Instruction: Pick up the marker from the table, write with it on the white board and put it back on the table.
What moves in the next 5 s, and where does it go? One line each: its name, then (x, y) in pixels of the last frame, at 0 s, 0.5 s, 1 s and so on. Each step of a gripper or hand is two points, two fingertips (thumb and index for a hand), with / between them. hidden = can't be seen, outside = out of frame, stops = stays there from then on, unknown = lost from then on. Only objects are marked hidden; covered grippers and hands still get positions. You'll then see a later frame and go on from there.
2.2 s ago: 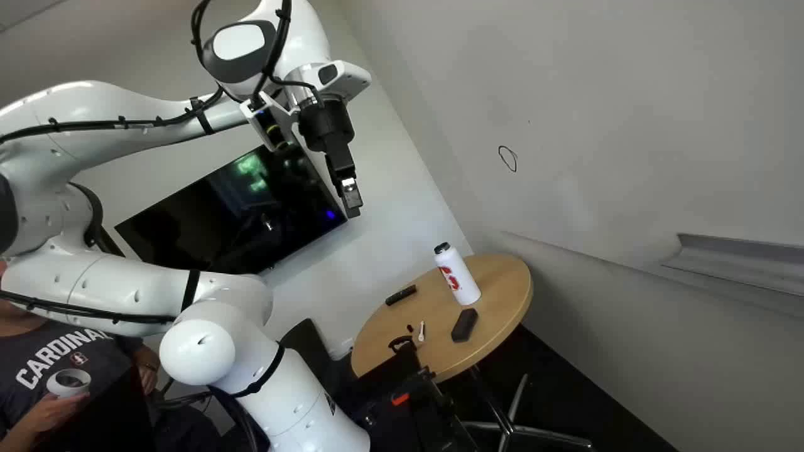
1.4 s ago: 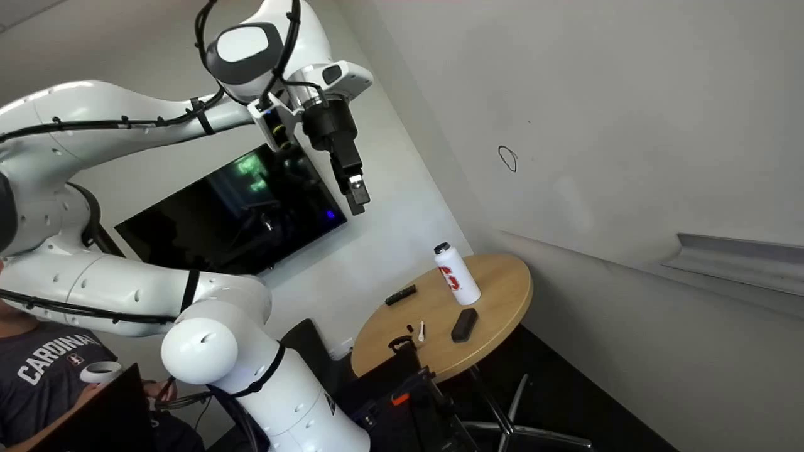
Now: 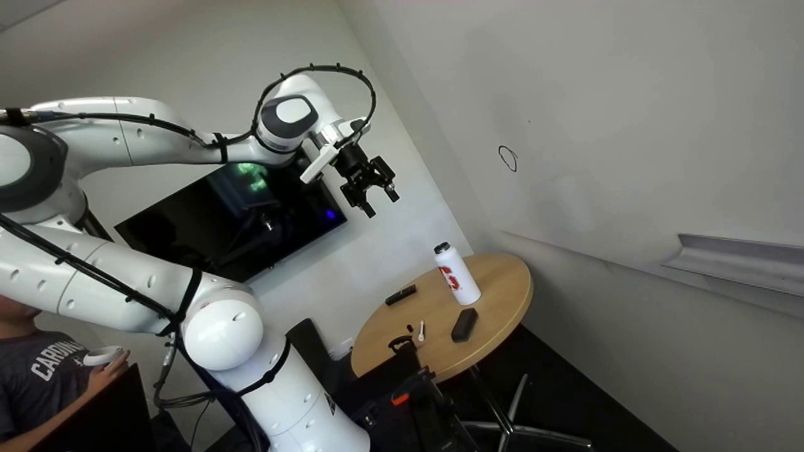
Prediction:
white VR controller: (106, 364) (122, 379) (117, 376) (86, 375) (98, 382) (104, 389) (102, 394) hidden hidden hidden hidden
human hand on the left: (113, 362)/(128, 353) (132, 376)/(146, 371) (126, 374)/(139, 369) (90, 372)/(103, 372) outside outside outside outside outside outside outside
gripper: (396, 201)/(374, 216) (391, 233)/(370, 250) (399, 268)/(377, 282) (401, 269)/(379, 282) (408, 279)/(387, 292) (415, 296)/(393, 307) (417, 308)/(395, 318) (423, 315)/(401, 325) (427, 322)/(405, 331) (430, 326)/(408, 335) (429, 331)/(415, 336)

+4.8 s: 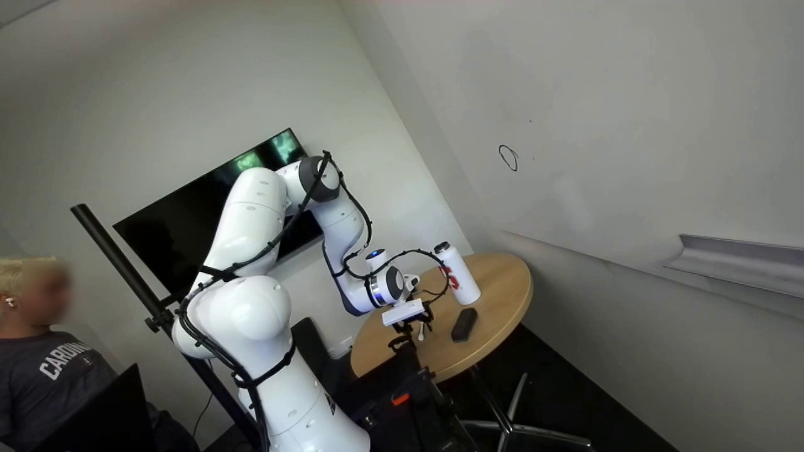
white marker: (422, 331) (421, 331) (423, 324) (427, 309) (431, 294) (439, 273) (458, 227) (463, 213) (474, 203) (482, 176) (484, 165)
white VR controller: hidden hidden (77, 388) (85, 386) (93, 383) (98, 380) (89, 370) (124, 363) (139, 353) (141, 346) (144, 352)
human hand on the left: outside outside (74, 389)/(86, 390) (82, 386)/(94, 388) (89, 384)/(101, 385) (94, 379)/(106, 380) (87, 368)/(102, 368) (119, 365)/(135, 366) (134, 357)/(148, 357) (136, 348)/(150, 347) (138, 355)/(150, 358)
gripper: (431, 329)/(412, 336) (426, 332)/(420, 335) (427, 325)/(423, 327) (426, 304)/(421, 306) (428, 291)/(424, 293) (440, 280)/(436, 282) (462, 235)/(460, 237) (459, 222)/(457, 225) (468, 217)/(467, 219) (479, 185)/(478, 188) (478, 174)/(478, 178)

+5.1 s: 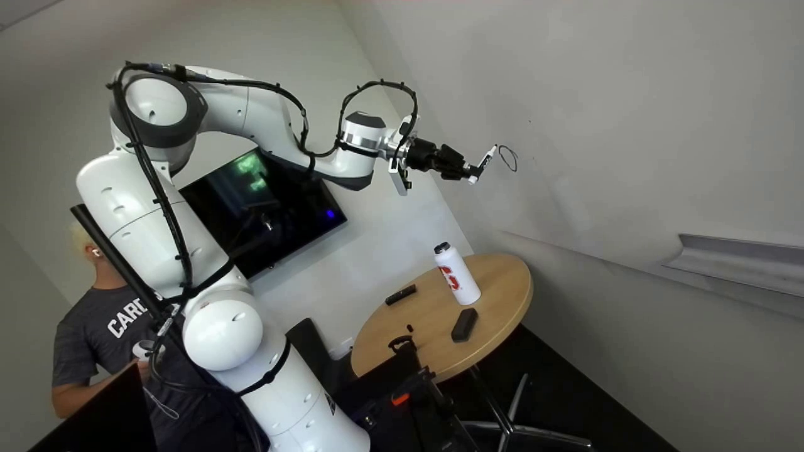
white marker: (484, 164) (492, 138) (491, 128) (492, 125) (494, 123) (495, 117) (494, 108) (496, 113) (500, 116) (502, 105) (506, 108)
white VR controller: (146, 355) (154, 350) (156, 344) (160, 342) (163, 341) (156, 339) (157, 344) (161, 349) (149, 348) (147, 355) (155, 363)
human hand on the left: (138, 359)/(149, 364) (147, 353)/(164, 357) (147, 345)/(164, 350) (151, 343)/(170, 348) (154, 342)/(174, 347) (148, 339)/(165, 345) (147, 346)/(162, 352) (150, 354)/(167, 359) (138, 353)/(154, 359) (137, 358)/(152, 364) (143, 366)/(156, 376)
gripper: (479, 173)/(478, 177) (488, 145)/(487, 150) (488, 135)/(486, 141) (485, 127)/(483, 133) (490, 129)/(488, 134) (489, 123)/(488, 129) (487, 112)/(486, 118) (491, 122)/(490, 128) (495, 124)/(493, 130) (494, 107)/(493, 113) (500, 120)/(499, 125)

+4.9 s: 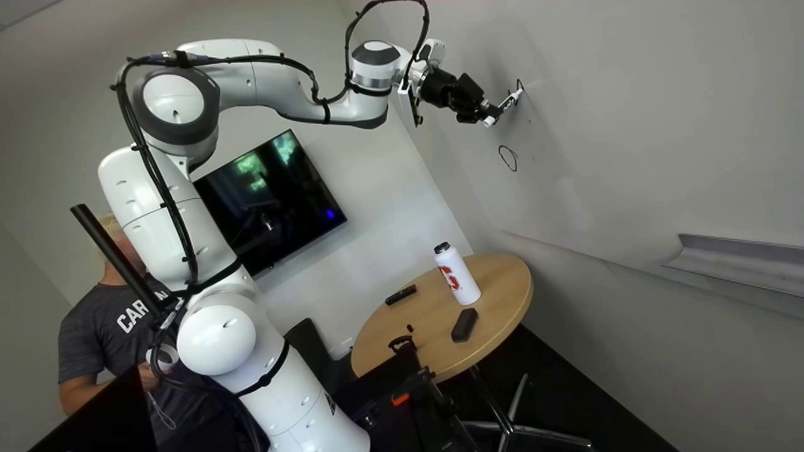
white marker: (505, 107) (510, 110) (513, 102) (517, 107) (513, 120) (485, 143) (447, 180) (445, 189) (416, 217) (395, 233) (396, 242)
white VR controller: (161, 364) (139, 361) (141, 365) (152, 371) (124, 366) (87, 368) (82, 384) (111, 369) (93, 366) (95, 369) (107, 368)
human hand on the left: (148, 367)/(161, 377) (128, 366)/(142, 373) (131, 371)/(145, 376) (141, 377)/(154, 383) (117, 369)/(131, 375) (84, 370)/(102, 373) (79, 388)/(98, 387) (104, 375)/(119, 374) (92, 366)/(113, 364) (92, 370)/(113, 369) (100, 370)/(116, 370)
gripper: (498, 114)/(497, 120) (503, 124)/(502, 129) (504, 107)/(504, 113) (509, 112)/(508, 118) (513, 129)/(512, 134) (472, 146)/(471, 150) (444, 190)/(441, 194) (443, 197)/(440, 200) (416, 220)/(412, 224) (400, 236)/(396, 240) (402, 241)/(398, 245)

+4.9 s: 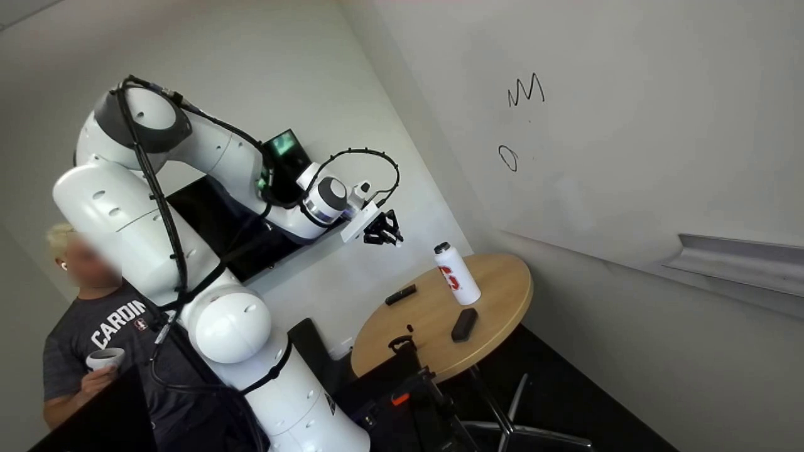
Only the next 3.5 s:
white marker: (396, 239) (399, 262) (407, 283) (417, 299) (417, 311) (418, 316) (422, 320) (427, 325)
white VR controller: (104, 367) (127, 378) (139, 391) (139, 401) (138, 404) (139, 405) (111, 395) (75, 383)
human hand on the left: (100, 370)/(116, 370) outside outside outside outside outside outside (68, 384)/(82, 387)
gripper: (402, 240)/(398, 243) (404, 263)/(399, 267) (412, 286)/(408, 289) (423, 300)/(419, 303) (423, 314)/(418, 316) (424, 317)/(419, 319) (428, 316)/(415, 322) (429, 295)/(408, 306)

